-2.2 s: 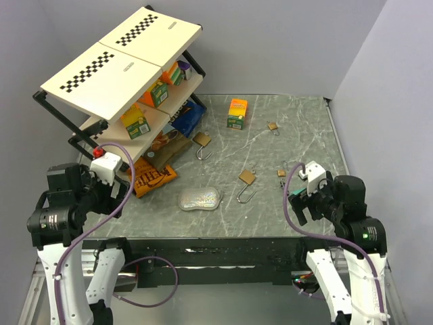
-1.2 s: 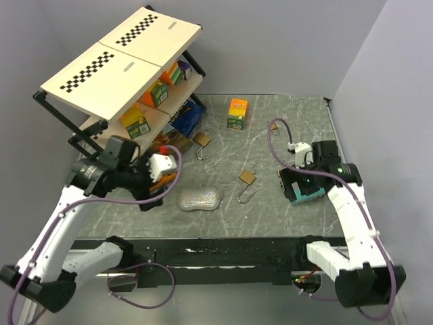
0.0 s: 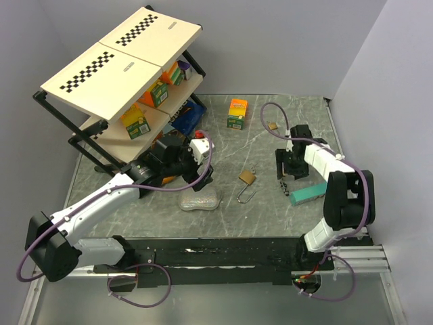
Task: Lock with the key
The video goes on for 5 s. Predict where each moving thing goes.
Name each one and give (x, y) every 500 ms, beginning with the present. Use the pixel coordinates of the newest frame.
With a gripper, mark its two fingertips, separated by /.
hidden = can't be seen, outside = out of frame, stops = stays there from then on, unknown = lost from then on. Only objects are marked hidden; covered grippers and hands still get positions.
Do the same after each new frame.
small brass padlock: (282, 170) (282, 170) (282, 170) (275, 170) (261, 171) (253, 193) (251, 195) (250, 193) (248, 183) stops
keys with black-and-white charm: (284, 186) (284, 186) (284, 185) (281, 187) (274, 191) (266, 204) (262, 206) (261, 204) (257, 195) stops
robot's left gripper: (199, 159)/(212, 179) (196, 154)/(212, 171) (194, 151)/(212, 166) (202, 154)/(218, 170) (211, 159)/(216, 185) (234, 180)/(232, 199) (242, 184)/(241, 200) (243, 190)/(243, 190) (239, 175)/(239, 175) (237, 178)/(237, 178) (236, 178)/(236, 178)
robot's right gripper: (279, 178)/(295, 178) (276, 175)/(290, 175) (277, 173)/(285, 173) (271, 169)/(277, 168) (264, 178)/(267, 172) (257, 201)/(258, 193) (255, 203)/(256, 195) (255, 207)/(257, 188) (260, 192)/(272, 166) (254, 192)/(262, 170) (248, 192)/(253, 173)

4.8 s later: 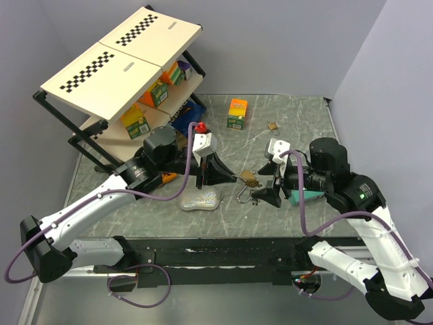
small brass padlock: (248, 181) (246, 181) (246, 181) (246, 182) (246, 180) (243, 174) (237, 166) (238, 173) (239, 175) (236, 169) (231, 152)
keys with black-and-white charm: (255, 196) (255, 193) (256, 192) (258, 193) (258, 192) (253, 184) (246, 173) (249, 183) (248, 185) (257, 180) (279, 171)
robot's left gripper: (236, 178)/(236, 178) (236, 179)/(236, 179) (235, 177)/(235, 177) (237, 179)/(237, 179) (241, 178)/(241, 178) (237, 170)/(237, 170) (229, 161)/(229, 161) (231, 170)/(231, 170) (231, 170)/(231, 170) (228, 165)/(228, 165) (224, 149)/(224, 149)
robot's right gripper: (251, 193)/(257, 172) (247, 189)/(249, 176) (245, 188)/(245, 185) (245, 190)/(245, 187) (245, 190)/(245, 187) (245, 184)/(246, 180) (253, 182)/(258, 165) (251, 180)/(252, 170) (248, 183)/(248, 179) (250, 180)/(250, 180) (276, 167)/(276, 167)

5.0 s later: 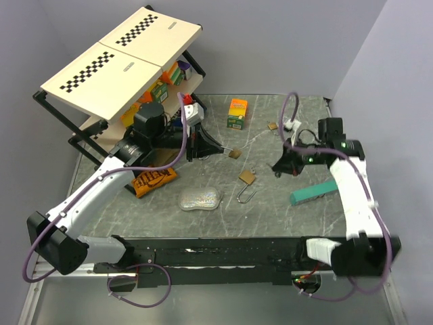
small brass padlock: (231, 152) (229, 153) (229, 159) (229, 162) (235, 163) (240, 165) (244, 166) (250, 163) (267, 155) hidden (295, 155)
keys with black-and-white charm: (276, 172) (311, 155) (313, 156) (311, 154) (311, 154) hidden (311, 154) (311, 154) hidden (311, 154) (311, 154)
robot's left gripper: (224, 149)/(224, 149) (223, 150)/(223, 150) (222, 156)/(222, 156) (223, 159)/(223, 159) (229, 158)/(229, 158) (236, 161)/(236, 161) (238, 162)/(238, 162) (238, 161)/(238, 161) (228, 151)/(236, 158) (216, 137)/(228, 151) (210, 133)/(224, 146)
robot's right gripper: (273, 168)/(273, 168) (307, 150)/(307, 150) (309, 148)/(309, 148) (306, 140)/(314, 142) (276, 134)/(293, 124) (243, 180)/(250, 159) (243, 172)/(247, 158) (242, 170)/(245, 162) (258, 162)/(262, 156) (284, 161)/(291, 160) (291, 158)/(298, 158)

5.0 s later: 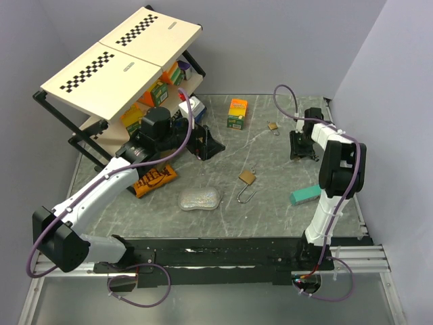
medium brass padlock: (273, 128) (273, 128) (273, 128) (273, 128) (273, 128) (273, 128) (272, 133) (269, 149) (263, 166) stops
robot's right gripper: (291, 158)/(298, 158) (290, 157)/(299, 157) (286, 153)/(301, 153) (280, 126)/(292, 125) (274, 132)/(282, 132) (269, 132)/(276, 131) (270, 134)/(272, 133) (266, 153)/(266, 153) (259, 165)/(270, 164) (260, 162)/(272, 162) (258, 165)/(268, 165)

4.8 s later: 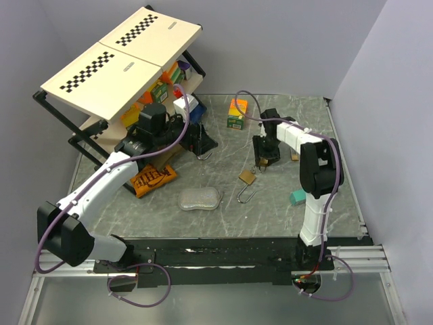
medium brass padlock: (263, 165) (264, 162) (265, 160) (266, 152) (265, 134) (257, 129) (254, 131) (251, 134) (240, 152) (243, 169) (245, 181)
robot's left gripper: (202, 132)/(217, 143) (201, 133)/(216, 144) (201, 133)/(216, 144) (202, 134)/(216, 147) (222, 131)/(234, 143) (243, 139)/(256, 145) (246, 138)/(255, 142) (252, 140)/(252, 140) (239, 160)/(239, 160) (242, 182)/(242, 182) (242, 189)/(242, 189)
robot's right gripper: (257, 165)/(268, 165) (259, 162)/(270, 161) (260, 159)/(271, 159) (263, 153)/(271, 154) (266, 110)/(274, 112) (256, 121)/(263, 123) (251, 125)/(258, 128) (247, 126)/(259, 131) (263, 143)/(278, 130) (256, 193)/(257, 167) (251, 194)/(252, 176)

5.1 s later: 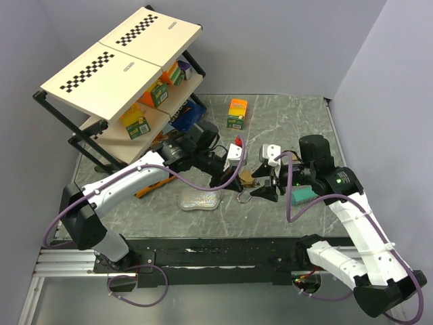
medium brass padlock: (245, 181) (245, 181) (242, 184) (243, 175) (244, 165) (242, 169) (243, 171) (243, 173) (244, 173) (245, 172) (240, 171)
robot's left gripper: (242, 190)/(242, 190) (242, 190)/(242, 190) (233, 163)/(233, 177) (228, 162)/(227, 177) (232, 170)/(232, 177) (234, 170)/(233, 178) (234, 174)/(234, 174) (236, 177)/(236, 177) (239, 177)/(239, 177) (238, 176)/(238, 176) (231, 172)/(231, 172)
robot's right gripper: (250, 194)/(251, 176) (248, 189)/(248, 182) (246, 186)/(246, 184) (246, 169)/(246, 166) (246, 169)/(246, 166) (245, 173)/(245, 170) (244, 175)/(244, 172) (243, 177)/(243, 174) (242, 177)/(242, 175) (242, 180)/(243, 175) (254, 181)/(258, 166)

